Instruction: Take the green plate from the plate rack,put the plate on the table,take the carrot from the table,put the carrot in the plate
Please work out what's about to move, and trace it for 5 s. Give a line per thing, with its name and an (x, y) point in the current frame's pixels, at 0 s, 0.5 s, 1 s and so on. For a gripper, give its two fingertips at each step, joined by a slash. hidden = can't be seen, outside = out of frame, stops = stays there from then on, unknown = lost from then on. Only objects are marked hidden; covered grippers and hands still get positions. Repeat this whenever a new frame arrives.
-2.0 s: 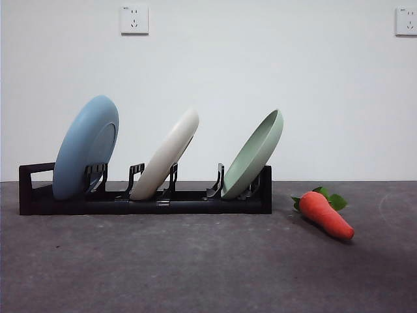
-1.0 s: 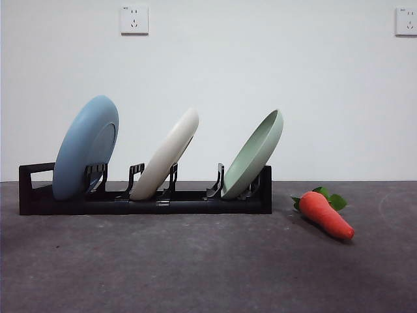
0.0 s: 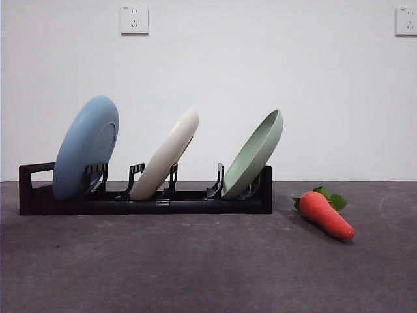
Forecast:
green plate: (252, 154) (252, 154) (252, 154) (252, 154) (252, 154) (254, 151) (260, 110) (169, 18) (147, 75) (152, 227) (149, 237)
left gripper: outside outside outside (248, 95)/(298, 87) (255, 134)/(294, 135) (274, 134)/(280, 135) (283, 85)/(289, 85) outside (171, 57)/(178, 59) (146, 233)/(159, 239) (151, 209)/(200, 206)

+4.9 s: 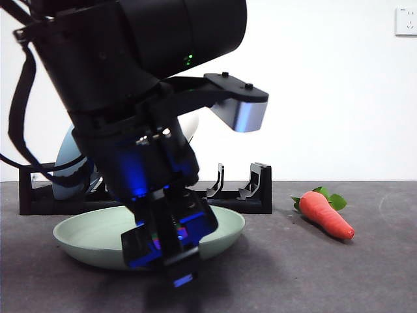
orange carrot with green leaves: (324, 213) (324, 213) (325, 213) (328, 214) (313, 172) (224, 185) (173, 219) stops
left gripper: (135, 243)/(190, 233) (200, 108)/(229, 123) outside outside outside outside outside outside outside outside outside
right gripper: outside outside (303, 157)/(358, 167) (304, 193)/(340, 194) (284, 165)/(313, 162) (195, 175)/(228, 172) (144, 210)/(176, 206) (142, 218)/(188, 217) (173, 99)/(243, 128) outside outside

